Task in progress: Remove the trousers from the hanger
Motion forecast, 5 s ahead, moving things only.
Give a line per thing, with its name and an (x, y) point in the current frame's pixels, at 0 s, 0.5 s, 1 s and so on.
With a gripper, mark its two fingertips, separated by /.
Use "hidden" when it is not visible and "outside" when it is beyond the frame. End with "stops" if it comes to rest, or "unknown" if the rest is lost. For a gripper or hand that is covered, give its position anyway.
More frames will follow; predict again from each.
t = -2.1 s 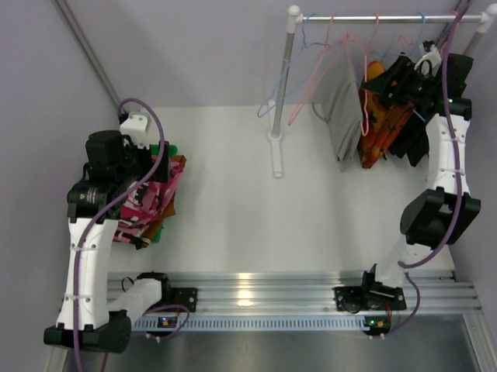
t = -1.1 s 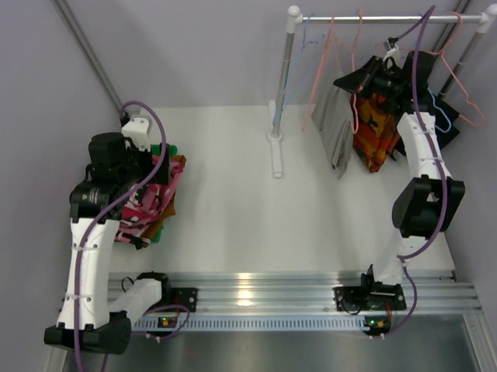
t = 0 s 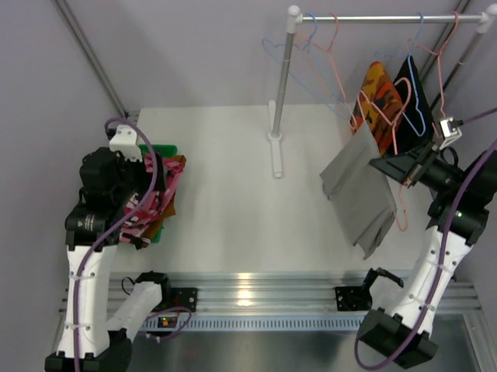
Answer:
grey trousers: (360, 191) (336, 190) (332, 183) (292, 168) (254, 163) (250, 145) (235, 141) (246, 141) (226, 135) (235, 142) (217, 138)
pink wire hanger: (383, 151) (359, 159) (334, 109) (276, 105) (242, 91) (238, 74) (234, 73) (230, 71) (226, 74) (227, 79) (234, 95)
robot's left gripper: (130, 167)/(163, 169) (131, 172)/(164, 174) (138, 170)/(170, 170) (137, 169)/(169, 172) (172, 172)/(197, 186) (209, 160)/(230, 176) (216, 155)/(233, 167) (220, 158)/(239, 178) (216, 153)/(236, 172) (220, 152)/(220, 152) (192, 114)/(192, 114)
robot's right gripper: (370, 160)/(370, 160) (360, 176)/(360, 176) (347, 133)/(347, 133) (276, 134)/(276, 134) (228, 109)/(228, 109) (217, 81)/(217, 81) (214, 81)/(214, 81) (207, 82)/(207, 82) (204, 86)/(204, 86) (206, 94)/(206, 94) (225, 110)/(225, 110)

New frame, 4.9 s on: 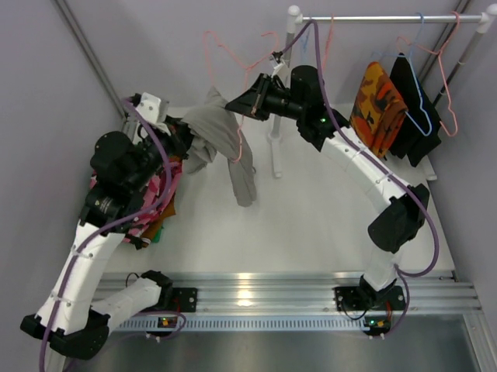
grey trousers: (221, 141) (189, 121) (126, 116) (75, 158) (112, 146) (143, 174) (144, 178) stops
pink wire hanger: (235, 91) (226, 116) (217, 140) (221, 143) (221, 143) (230, 134) (263, 112) (321, 123) (363, 134) (379, 105) (366, 79)
robot's left gripper: (196, 119)/(196, 119) (156, 64)/(157, 64) (41, 19)/(42, 19) (21, 58)/(22, 57) (35, 83)/(36, 83) (92, 158)/(92, 158) (101, 193)/(126, 187) (100, 154)/(134, 151) (125, 164)/(154, 162) (122, 135)/(152, 136) (122, 135)/(152, 133)
robot's right gripper: (226, 107)/(226, 107) (217, 135)/(217, 135) (212, 157)/(212, 157) (212, 155)/(212, 155) (212, 156)/(212, 156) (219, 148)/(219, 148) (256, 123)/(256, 123) (324, 138)/(324, 138) (345, 149)/(345, 149) (367, 113)/(367, 113) (349, 74)/(349, 74)

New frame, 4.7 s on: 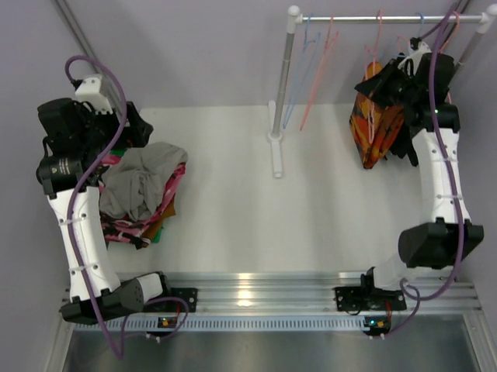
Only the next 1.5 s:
pink wire hanger: (373, 81) (361, 77) (353, 74) (352, 73)
robot's left gripper: (118, 128)/(149, 127) (123, 141)/(152, 139) (148, 150)/(175, 153) (171, 123)/(202, 131)
robot's right gripper: (356, 87)/(356, 87) (348, 71)/(348, 72) (350, 89)/(369, 97) (341, 123)/(367, 115)

